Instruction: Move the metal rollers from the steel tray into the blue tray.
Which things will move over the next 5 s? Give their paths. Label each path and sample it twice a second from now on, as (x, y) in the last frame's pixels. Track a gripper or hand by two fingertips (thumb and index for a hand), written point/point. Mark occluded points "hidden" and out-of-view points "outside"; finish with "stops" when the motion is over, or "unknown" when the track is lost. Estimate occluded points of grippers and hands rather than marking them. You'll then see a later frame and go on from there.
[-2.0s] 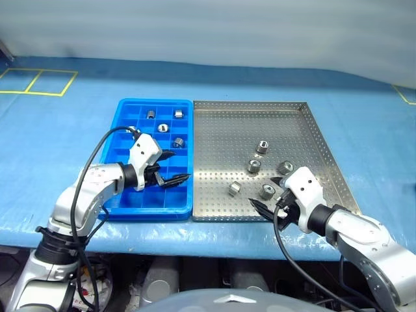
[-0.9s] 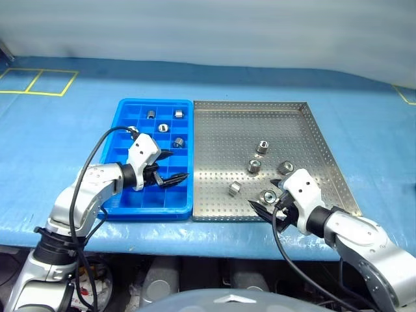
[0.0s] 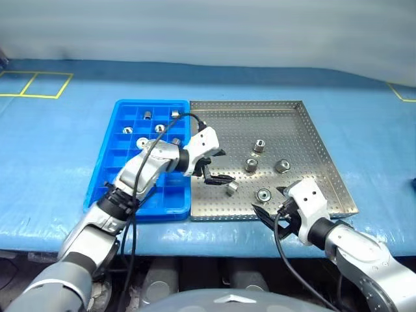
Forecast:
small metal roller: (232, 188) (225, 173) (219, 152) (192, 138) (169, 142) (146, 147) hidden hidden (107, 166) (102, 169) (109, 165)
small metal roller: (252, 165) (248, 164) (246, 164) (250, 165) (258, 167) (266, 170) (261, 169) (252, 166) (242, 163) (240, 161) (213, 149)
wide metal roller: (263, 196) (262, 193) (261, 191) (261, 191) hidden hidden hidden hidden (258, 192) (255, 190) hidden
slotted metal roller: (259, 146) (256, 145) (254, 144) (258, 145) (266, 148) (275, 151) (270, 149) (261, 146) (251, 143) (246, 143) (253, 144)
dark metal roller: (282, 166) (279, 164) (277, 164) (281, 165) (289, 169) (297, 173) (293, 171) (284, 166) (274, 162) (269, 160) (276, 163)
wide knurled metal roller: hidden hidden hidden hidden hidden (313, 206) hidden hidden hidden (285, 187) (292, 191)
left gripper: (226, 153)/(235, 179) (227, 154)/(234, 175) (221, 144)/(230, 159) (190, 133)/(205, 143) (166, 138)/(179, 145) (141, 143)/(154, 148) (158, 143)/(176, 150) (200, 140)/(219, 152) (238, 142)/(258, 157) (240, 155)/(252, 164) (212, 143)/(226, 151)
right gripper: (252, 204)/(276, 188) (247, 203)/(272, 187) (242, 201)/(266, 184) (227, 199)/(250, 180) (214, 197)/(234, 176) (201, 195)/(218, 171) (208, 195)/(228, 174) (224, 197)/(247, 180) (237, 198)/(266, 185) (239, 196)/(268, 184) (217, 190)/(242, 173)

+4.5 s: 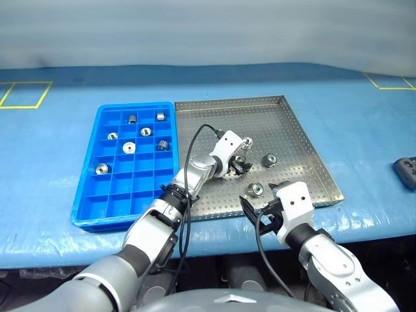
small metal roller: (102, 169) (109, 165) (116, 162) hidden hidden hidden (109, 165) (98, 172) (99, 171) (104, 168) (118, 161)
small metal roller: (240, 161) (213, 149) (185, 137) (155, 154) (147, 168) (140, 174) (130, 179) (122, 185) (123, 184) (125, 183) hidden
wide metal roller: (255, 190) hidden hidden hidden (278, 197) (272, 195) (262, 192) (253, 188) (255, 188) (241, 172) (186, 146)
slotted metal roller: (246, 143) (253, 144) (259, 146) (270, 149) (272, 150) (265, 148) (254, 144) (242, 141) (244, 141) (248, 143) (262, 147)
dark metal roller: (269, 160) (276, 163) (282, 166) (293, 171) (295, 172) (288, 169) (277, 163) (266, 159) (267, 159) (272, 161) (285, 168)
wide knurled metal roller: (285, 187) (292, 191) (298, 195) (307, 202) (309, 203) hidden hidden (282, 187) (284, 187) (285, 188) hidden
left gripper: (240, 155)/(252, 164) (212, 143)/(226, 151) (184, 131)/(200, 138) (151, 149)/(168, 155) (142, 162)/(161, 166) (176, 153)/(199, 166) (230, 149)/(248, 172) (251, 177)/(263, 202) (256, 181)/(266, 199) (240, 164)/(253, 177) (181, 138)/(199, 146)
right gripper: (239, 196)/(268, 184) (217, 190)/(242, 173) (196, 185)/(216, 161) (186, 194)/(203, 168) (184, 195)/(201, 169) (211, 196)/(233, 176) (245, 199)/(274, 186) (259, 204)/(292, 196) (253, 200)/(285, 191) (241, 196)/(272, 184) (207, 186)/(228, 163)

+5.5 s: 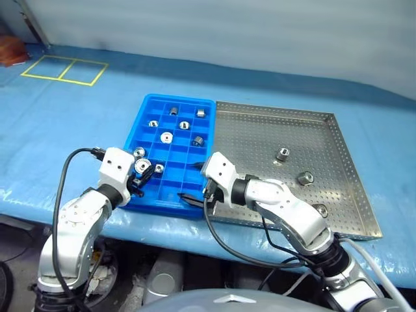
small metal roller: (139, 153) (154, 148) (156, 147) hidden (117, 161) (117, 161) (116, 161) (116, 161) (116, 161) (116, 161) (122, 159)
small metal roller: (159, 168) (172, 166) (173, 165) (161, 168) (139, 176) (138, 176) (138, 176) (138, 176) (138, 176) (138, 176) (142, 174)
wide metal roller: (143, 166) (133, 174) (140, 183) hidden (108, 203) (108, 203) (108, 203) (108, 203) (108, 203) (108, 203) (112, 200)
slotted metal roller: (283, 154) (300, 162) (303, 164) (295, 160) hidden hidden hidden hidden hidden (248, 128) (203, 114)
dark metal roller: (306, 178) (322, 189) (324, 191) (310, 182) (286, 166) hidden hidden (285, 166) (285, 166) hidden (291, 170)
wide knurled metal roller: (319, 211) (332, 225) (335, 227) (328, 220) hidden hidden (300, 197) (300, 197) (300, 197) (300, 197) (305, 201)
left gripper: (135, 161)/(154, 166) (126, 168)/(144, 172) (129, 160)/(159, 168) (173, 139)/(197, 154) (206, 147)/(231, 164) (211, 164)/(233, 185) (214, 166)/(236, 187) (216, 167)/(237, 189) (215, 165)/(237, 187) (213, 162)/(236, 183) (188, 154)/(212, 171)
right gripper: (177, 194)/(193, 165) (174, 200)/(187, 171) (177, 199)/(193, 172) (209, 177)/(232, 159) (240, 148)/(275, 144) (250, 125)/(285, 129) (255, 130)/(286, 135) (251, 138)/(273, 143) (249, 135)/(267, 137) (242, 125)/(257, 126) (200, 118)/(213, 109)

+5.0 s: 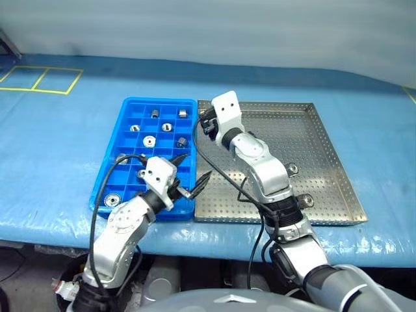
small metal roller: (122, 159) (135, 153) (142, 151) (143, 151) (129, 156) (117, 161) (113, 163) (114, 162) (113, 163) (116, 161) (127, 157)
small metal roller: (142, 174) hidden (160, 168) (161, 168) (149, 172) (139, 176) (135, 177) (136, 177) (135, 177) (138, 176) (147, 173)
wide metal roller: (112, 200) (124, 193) (129, 190) (130, 189) (118, 197) (108, 203) (105, 205) (106, 205) (105, 205) (107, 204) (116, 198)
slotted metal roller: (203, 114) (180, 129) (186, 146) (185, 153) (172, 155) (162, 157) (159, 158) (160, 157) (159, 158) (161, 157) (171, 155)
dark metal roller: (291, 170) (304, 177) (311, 182) (312, 183) hidden hidden hidden hidden hidden hidden (184, 138)
wide knurled metal roller: (305, 201) (317, 211) (323, 216) (324, 216) hidden hidden hidden hidden hidden (302, 198) (310, 205)
left gripper: (188, 154)/(212, 171) (170, 161)/(194, 181) (168, 164)/(192, 183) (168, 165)/(193, 183) (191, 162)/(214, 183) (206, 166)/(226, 190) (212, 170)/(231, 196) (210, 170)/(230, 196) (210, 169)/(230, 193) (196, 158)/(220, 178) (173, 167)/(196, 187)
right gripper: (200, 118)/(213, 109) (174, 133)/(188, 123) (179, 150)/(193, 141) (172, 152)/(197, 139) (228, 133)/(260, 129) (265, 138)/(299, 142) (274, 147)/(304, 156) (278, 157)/(295, 164) (263, 148)/(280, 150) (230, 118)/(247, 117) (192, 135)/(208, 128)

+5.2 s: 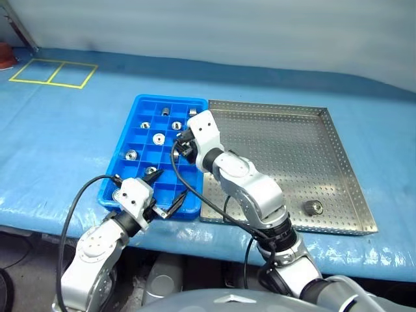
small metal roller: (131, 155) (137, 153) (140, 152) (133, 155) (118, 161) (112, 164) stops
small metal roller: (151, 172) (156, 169) (159, 168) (152, 171) (139, 176) (134, 178) stops
wide metal roller: (120, 196) hidden hidden (120, 196) (109, 203) (103, 207) stops
slotted metal roller: (175, 155) (181, 153) (183, 153) (176, 154) (163, 157) (157, 158) stops
dark metal roller: (184, 138) (192, 162) (197, 171) (191, 174) hidden hidden hidden hidden hidden hidden hidden
wide knurled metal roller: (313, 208) (319, 213) (322, 215) (316, 210) hidden hidden hidden (250, 165) (248, 166) (248, 166) (240, 166)
left gripper: (163, 170)/(187, 190) (159, 174)/(183, 193) (163, 173)/(187, 195) (181, 168)/(203, 191) (202, 167)/(221, 194) (211, 168)/(229, 196) (212, 170)/(230, 197) (213, 171)/(231, 198) (212, 171)/(230, 198) (211, 171)/(229, 198) (207, 169)/(226, 195)
right gripper: (176, 142)/(192, 133) (183, 167)/(199, 156) (176, 169)/(199, 156) (204, 159)/(231, 148) (245, 166)/(276, 159) (265, 174)/(298, 170) (273, 182)/(305, 178) (280, 189)/(313, 186) (251, 168)/(279, 164) (236, 161)/(262, 157) (230, 163)/(249, 158)
human hand: outside outside outside outside (391, 161)/(383, 157) (375, 163)/(368, 158) (348, 167)/(344, 161) (321, 170)/(320, 164) outside outside outside

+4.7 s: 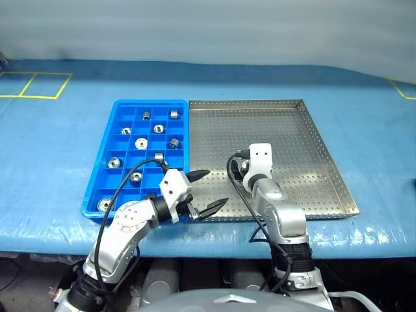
small metal roller: (114, 163) (114, 162) (128, 157) (146, 150) (150, 149) (141, 151) hidden hidden hidden hidden (122, 159)
small metal roller: (136, 177) (136, 177) (149, 172) (164, 167) (165, 166) (158, 168) hidden hidden hidden hidden hidden
wide metal roller: (105, 205) (106, 205) (116, 197) (133, 189) (137, 187) hidden hidden hidden hidden hidden (112, 200)
slotted metal roller: (159, 158) (159, 157) (172, 155) (188, 152) (192, 152) (185, 153) (168, 156) (190, 149) (227, 165) (235, 169) (234, 169)
dark metal roller: hidden hidden (186, 174) hidden hidden (196, 174) (183, 175) stops
wide knurled metal roller: (246, 166) (235, 165) (201, 155) (177, 181) (179, 189) (174, 190) (161, 195) (158, 196) (159, 196) hidden hidden
left gripper: (210, 172)/(229, 198) (205, 168)/(224, 193) (159, 162)/(185, 183) (141, 179)/(166, 199) (149, 173)/(173, 195) (152, 154)/(176, 174) (160, 151)/(183, 172) (162, 153)/(185, 174) (163, 153)/(185, 174) (172, 156)/(194, 178) (181, 159)/(202, 181)
right gripper: (233, 161)/(257, 157) (228, 164)/(244, 159) (188, 155)/(203, 144) (162, 185)/(177, 170) (165, 187)/(181, 164) (206, 181)/(228, 163) (228, 181)/(253, 167) (230, 180)/(256, 167) (230, 180)/(255, 167) (225, 171)/(250, 162) (220, 161)/(240, 156)
human hand: outside outside outside outside outside (270, 116)/(265, 113) (190, 152)/(179, 144) (196, 157)/(185, 145) (242, 167)/(238, 152) outside outside

